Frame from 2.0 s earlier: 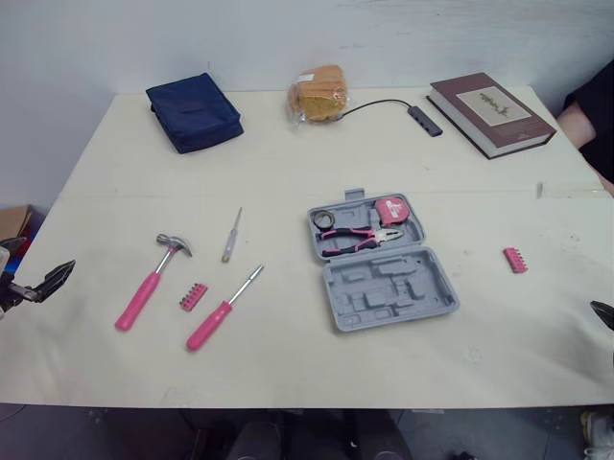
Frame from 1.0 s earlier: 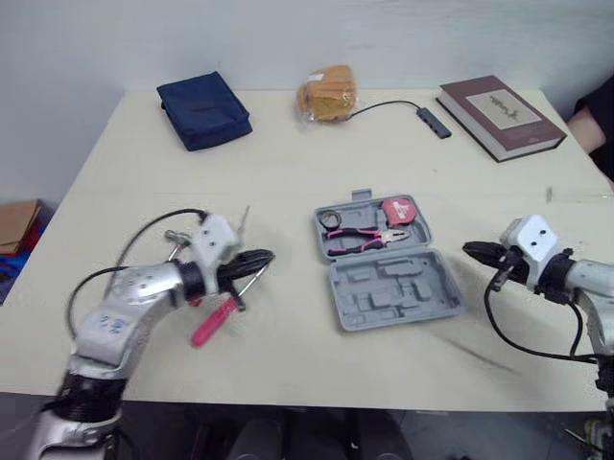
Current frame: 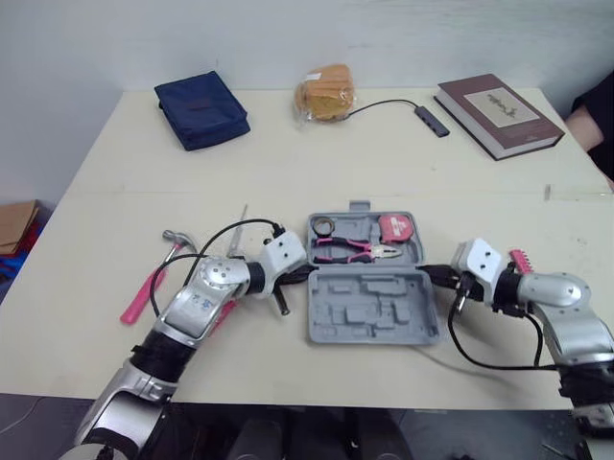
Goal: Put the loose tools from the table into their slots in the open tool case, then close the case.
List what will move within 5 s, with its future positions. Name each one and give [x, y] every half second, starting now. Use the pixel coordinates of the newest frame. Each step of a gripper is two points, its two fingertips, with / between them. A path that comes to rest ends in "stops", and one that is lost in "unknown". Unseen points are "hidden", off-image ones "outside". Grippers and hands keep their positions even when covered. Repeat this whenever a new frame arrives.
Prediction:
grey plastic tool case: [369, 278] [362, 306] stops
clear tester screwdriver: [236, 234] [236, 234] [236, 234] [236, 234] [236, 234] [236, 234] [239, 230] [246, 219] [309, 252] [366, 310] [352, 307]
left gripper: [316, 268]/[316, 273] [306, 289]/[306, 293] [263, 256]/[264, 260] [63, 228]/[94, 250] [5, 249]/[57, 266] [144, 226]/[182, 244] [213, 231]/[242, 242] [232, 228]/[245, 234] [297, 249]/[298, 259] [341, 303]/[343, 313] [330, 301]/[332, 310]
right gripper: [416, 271]/[417, 266] [410, 298]/[411, 294] [484, 299]/[485, 295] [587, 311]/[612, 287] [562, 298]/[607, 267] [471, 272]/[503, 230] [435, 281]/[460, 235] [438, 289]/[464, 244] [460, 298]/[487, 253] [463, 312]/[490, 270] [462, 316]/[488, 274]

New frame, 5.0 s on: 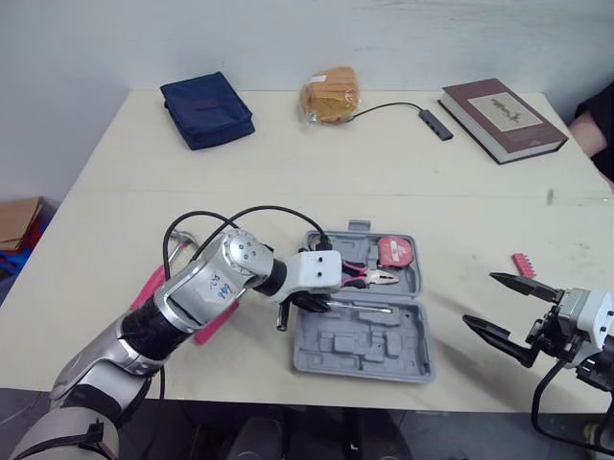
left gripper: [330, 301]/[332, 310] [333, 299]/[335, 315] [361, 285]/[360, 294] [354, 296]/[353, 301] [357, 303]/[356, 307] [358, 304]/[357, 308] [319, 281]/[323, 288] [225, 253]/[245, 269] [132, 226]/[166, 249] [48, 243]/[92, 262] [63, 263]/[106, 278]
right gripper: [462, 316]/[488, 274] [455, 314]/[481, 270] [449, 304]/[476, 261] [447, 308]/[475, 265] [448, 314]/[476, 273] [451, 314]/[480, 273] [468, 318]/[499, 277] [512, 326]/[547, 287] [555, 334]/[595, 298] [580, 338]/[612, 305] [519, 311]/[550, 274]

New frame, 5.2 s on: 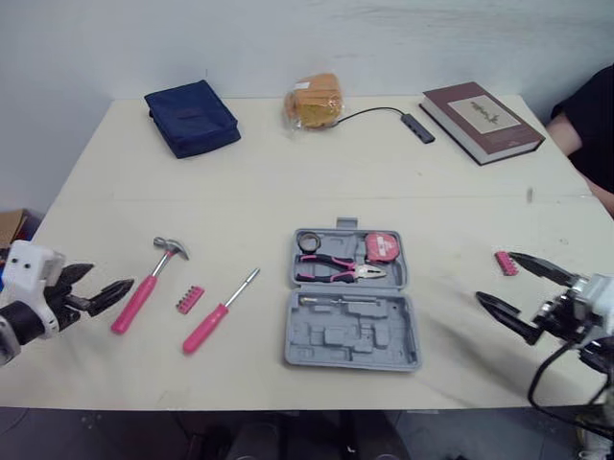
pink-handled claw hammer: [155, 278] [155, 278] [156, 241] [313, 279] [327, 292] [342, 306] [356, 319] stops
left gripper: [94, 264]/[134, 280] [129, 284]/[158, 293] [146, 247]/[160, 255] [296, 273]/[297, 291] [326, 279]/[324, 301] [356, 284]/[351, 311] [386, 289]/[378, 321] [373, 308]/[370, 320] [369, 317]/[368, 322] [369, 319]/[368, 324] [326, 290]/[330, 304]
right gripper: [475, 293]/[508, 253] [400, 316]/[413, 262] [408, 308]/[425, 257] [439, 310]/[456, 261] [445, 319]/[464, 271] [450, 328]/[473, 281] [456, 337]/[482, 291] [456, 340]/[482, 294] [455, 342]/[481, 296] [455, 342]/[480, 298] [474, 338]/[502, 294]

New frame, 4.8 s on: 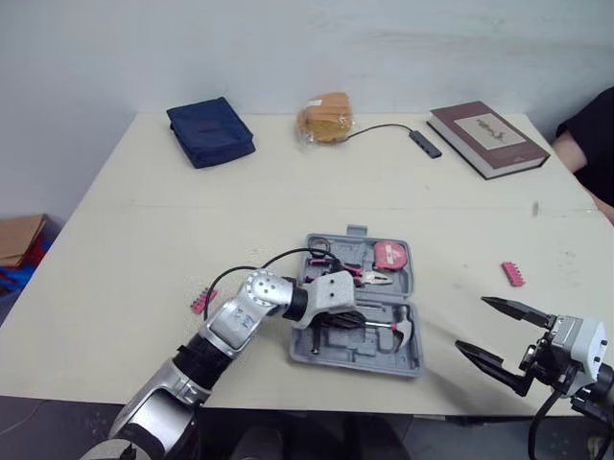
pink screwdriver bit holder: [197, 294] [197, 294] [197, 294] [197, 294] [197, 294] [197, 294] [197, 294] [202, 297] [273, 312] [310, 323] [313, 328]
left gripper: [366, 319]/[366, 324] [265, 245]/[276, 273] [98, 255]/[132, 285] [89, 275]/[128, 298] [150, 284]/[182, 308] [175, 286]/[201, 306] [190, 287]/[211, 302] [201, 291]/[210, 300] [275, 303]/[276, 322] [311, 311]/[308, 332] [314, 320]/[313, 337]
right gripper: [455, 342]/[481, 298] [502, 331]/[535, 288] [574, 333]/[612, 299] [538, 331]/[567, 291] [463, 304]/[490, 257] [430, 306]/[455, 256] [408, 315]/[431, 264] [403, 303]/[425, 251] [423, 340]/[437, 286] [424, 373]/[434, 316] [423, 372]/[435, 316]

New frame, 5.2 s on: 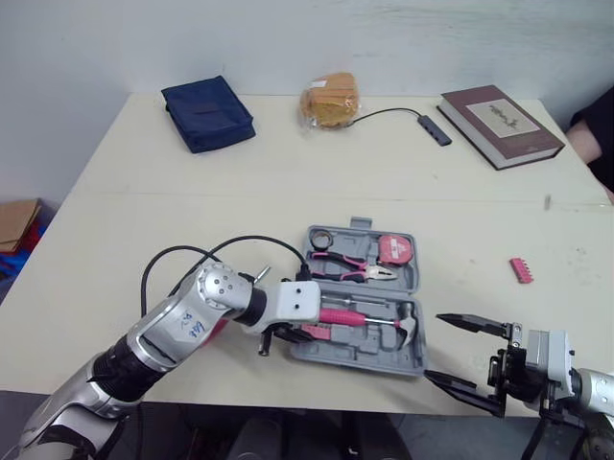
pink screwdriver bit holder: [518, 264] [518, 264] [518, 264] [518, 264] [518, 264] [518, 264] [518, 264] [518, 264] [513, 262] [507, 261] [491, 268]
left gripper: [315, 323]/[315, 339] [313, 323]/[312, 335] [311, 323]/[310, 331] [309, 323]/[308, 327] [240, 305]/[253, 316] [172, 288]/[197, 304] [104, 270]/[142, 293] [208, 233]/[238, 267] [277, 223]/[298, 268] [292, 231]/[309, 278] [292, 240]/[307, 287]
right gripper: [423, 372]/[436, 315] [422, 372]/[433, 316] [420, 372]/[431, 317] [418, 372]/[429, 317] [475, 371]/[491, 330] [531, 369]/[552, 342] [588, 368]/[612, 355] [528, 297]/[575, 287] [500, 268]/[542, 261] [497, 266]/[525, 260] [483, 271]/[495, 264]

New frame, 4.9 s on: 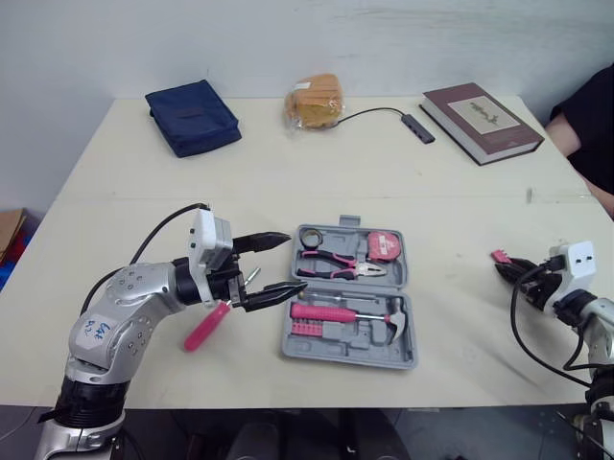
pink screwdriver bit holder: [504, 261] [438, 296] [373, 330] [361, 337] [362, 335] [361, 331] [358, 331] [357, 334] stops
left gripper: [292, 237]/[308, 284] [293, 251]/[304, 302] [294, 265]/[301, 320] [294, 277]/[298, 335] [292, 285]/[296, 343] [290, 289]/[294, 347] [288, 291]/[293, 350] [289, 289]/[294, 347] [288, 285]/[293, 342] [288, 281]/[293, 336] [260, 282]/[270, 332]
right gripper: [495, 264]/[509, 258] [432, 303]/[440, 289] [369, 342]/[370, 321] [360, 348]/[359, 326] [361, 345]/[361, 323] [357, 340]/[358, 320] [353, 347]/[356, 317] [350, 365]/[356, 314] [355, 351]/[359, 321] [361, 336]/[362, 327] [384, 310]/[385, 305]

